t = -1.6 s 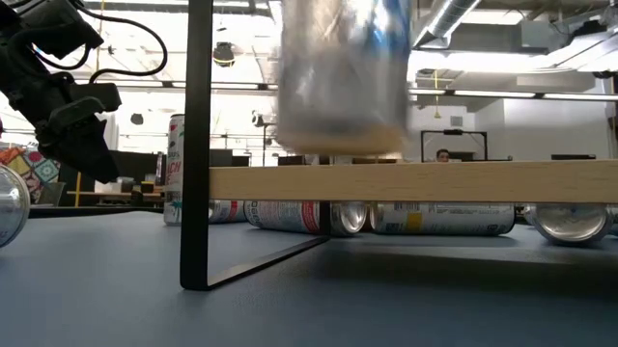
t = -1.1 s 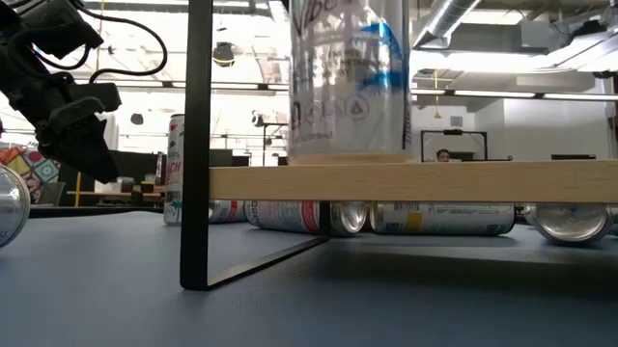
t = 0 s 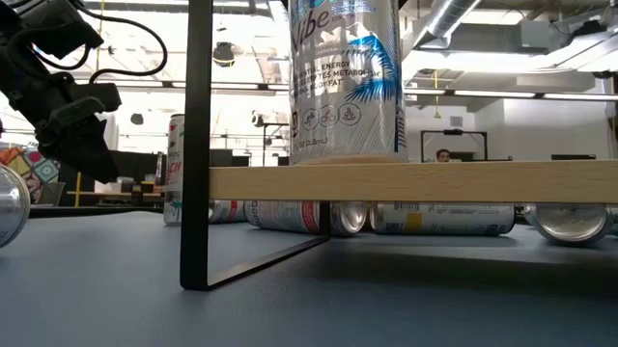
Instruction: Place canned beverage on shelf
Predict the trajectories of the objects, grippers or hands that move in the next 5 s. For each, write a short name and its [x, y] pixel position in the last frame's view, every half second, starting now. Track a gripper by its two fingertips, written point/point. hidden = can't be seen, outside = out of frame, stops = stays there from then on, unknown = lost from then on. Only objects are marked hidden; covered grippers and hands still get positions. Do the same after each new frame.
silver beverage can: [567, 211] [567, 211] [567, 211] [567, 211] [567, 211] [567, 211] [567, 211] [567, 211] [572, 211] [592, 211] [556, 158]
robot's right gripper: outside outside outside/[323, 0] outside/[405, 20] [504, 125]/[480, 131] [552, 151]/[573, 139] [533, 148]/[584, 144] [543, 186]/[616, 187] [544, 221]/outside [553, 232]/[601, 238] [520, 172]/[555, 174]

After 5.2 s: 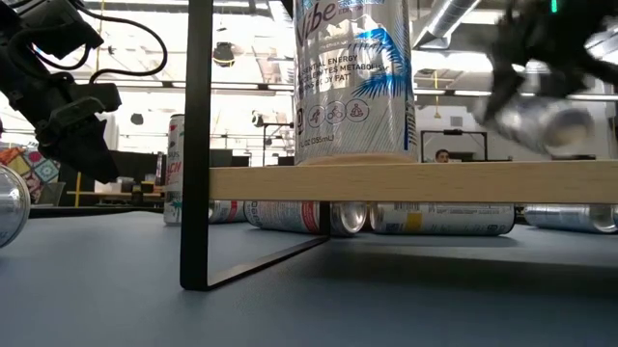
silver beverage can: [534, 122] hidden [449, 3] [405, 17] [395, 33] [385, 47] [384, 57] [387, 66] [388, 74] hidden hidden
robot's right gripper: [482, 115]/[509, 121] outside outside outside outside/[367, 13] outside/[360, 25] [351, 4]/[354, 30] [350, 16]/[352, 42] [346, 30]/[350, 54] [334, 58]/[342, 79] [345, 61]/[348, 88]

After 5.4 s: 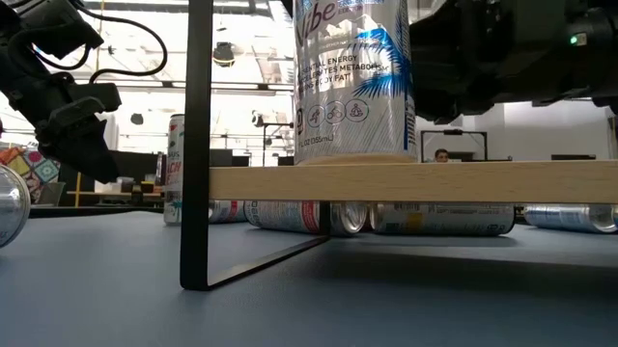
robot's right gripper: [352, 65]/[355, 93] [381, 67]/[383, 96] [427, 76]/[435, 100] [441, 43]/[466, 74] outside outside outside outside outside [474, 94]/[502, 91] [551, 167]/[587, 155]

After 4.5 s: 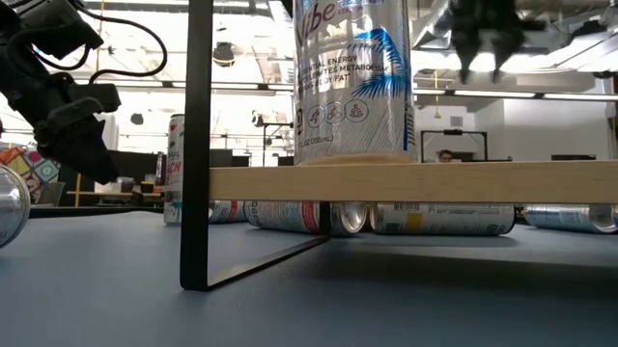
silver and blue can: [569, 212] [569, 212] [569, 212] [567, 212] [566, 212] [539, 205] [505, 197] [488, 162] [470, 128] [453, 93] [442, 128]
robot's right gripper: [474, 94]/[502, 91] [551, 167]/[587, 155] [541, 196]/[583, 188] [547, 212]/[591, 199] [567, 244]/[605, 223] [575, 242]/[595, 229] [485, 198]/[506, 197] [439, 79]/[455, 87] [451, 68]/[465, 82] [431, 108]/[447, 118] [420, 151]/[440, 154]

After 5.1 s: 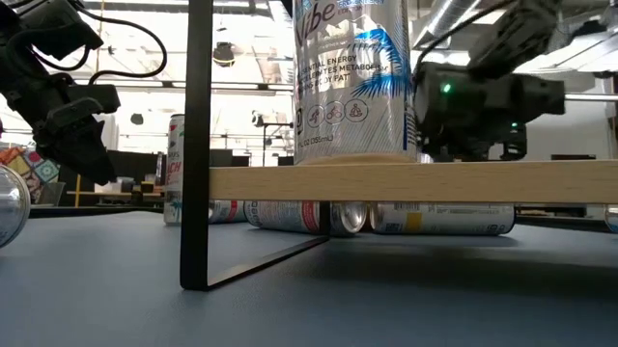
silver and blue can: [440, 135] [453, 181] stops
robot's right gripper: [426, 154]/[445, 156] [464, 185]/[484, 189] [458, 211]/[491, 211] [453, 216]/[486, 215] [445, 206]/[478, 202] [443, 165]/[474, 166] [415, 102]/[429, 110] [352, 56]/[362, 68] outside outside outside

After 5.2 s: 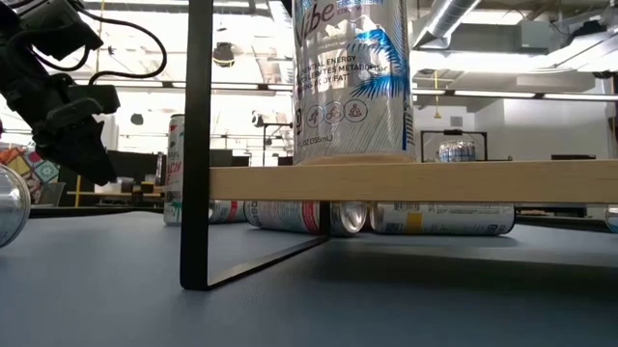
robot's left gripper: [107, 185]/[115, 180] [107, 185]/[115, 180] [154, 149]/[173, 120] [161, 140]/[177, 112] [161, 141]/[177, 112] outside outside outside outside outside outside

